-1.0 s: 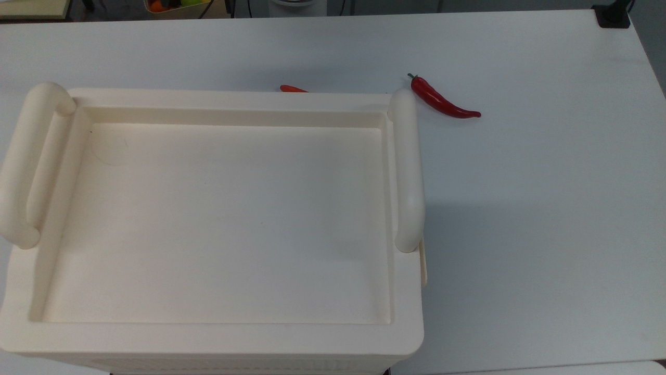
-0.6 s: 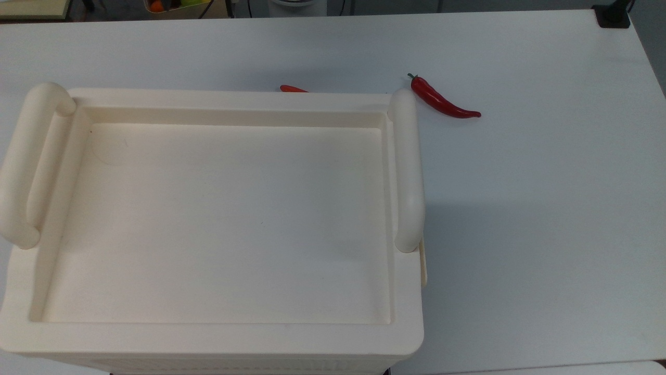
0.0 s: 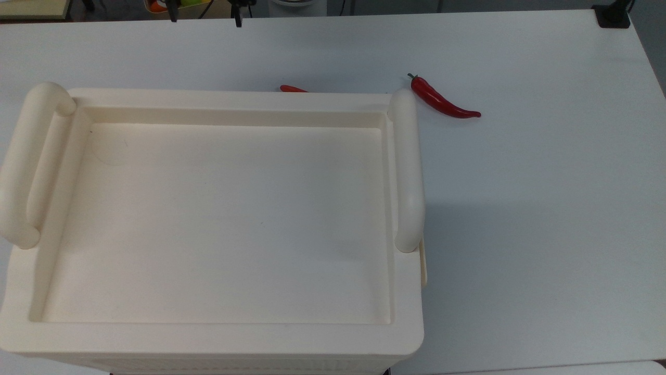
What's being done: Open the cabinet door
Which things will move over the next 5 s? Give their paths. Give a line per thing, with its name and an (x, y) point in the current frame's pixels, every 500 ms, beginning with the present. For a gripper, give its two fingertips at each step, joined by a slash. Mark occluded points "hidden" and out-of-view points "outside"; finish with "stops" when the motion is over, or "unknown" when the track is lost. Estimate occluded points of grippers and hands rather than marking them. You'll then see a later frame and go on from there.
cream cabinet door: hidden hidden hidden hidden hidden hidden hidden (248, 124) (242, 114) (237, 106) (232, 100)
gripper: (182, 19)/(240, 24) (253, 69)/(314, 73) (291, 102)/(359, 103) (310, 138)/(373, 139) (318, 145)/(368, 149) (331, 151)/(352, 152) (340, 150)/(350, 151) (328, 118)/(344, 120) (276, 45)/(337, 57) (268, 5)/(342, 16) (301, 56)/(372, 64)

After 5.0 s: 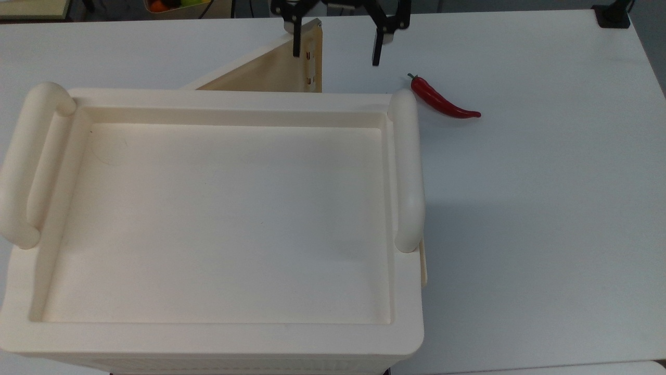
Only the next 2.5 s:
cream cabinet door: (234, 101) (200, 84) (157, 75) (123, 74) (139, 72) (139, 72)
gripper: (299, 52)/(371, 60) (280, 51)/(345, 62) (271, 39)/(333, 49) (245, 25)/(304, 33) (227, 28)/(283, 37) (223, 23)/(279, 32)

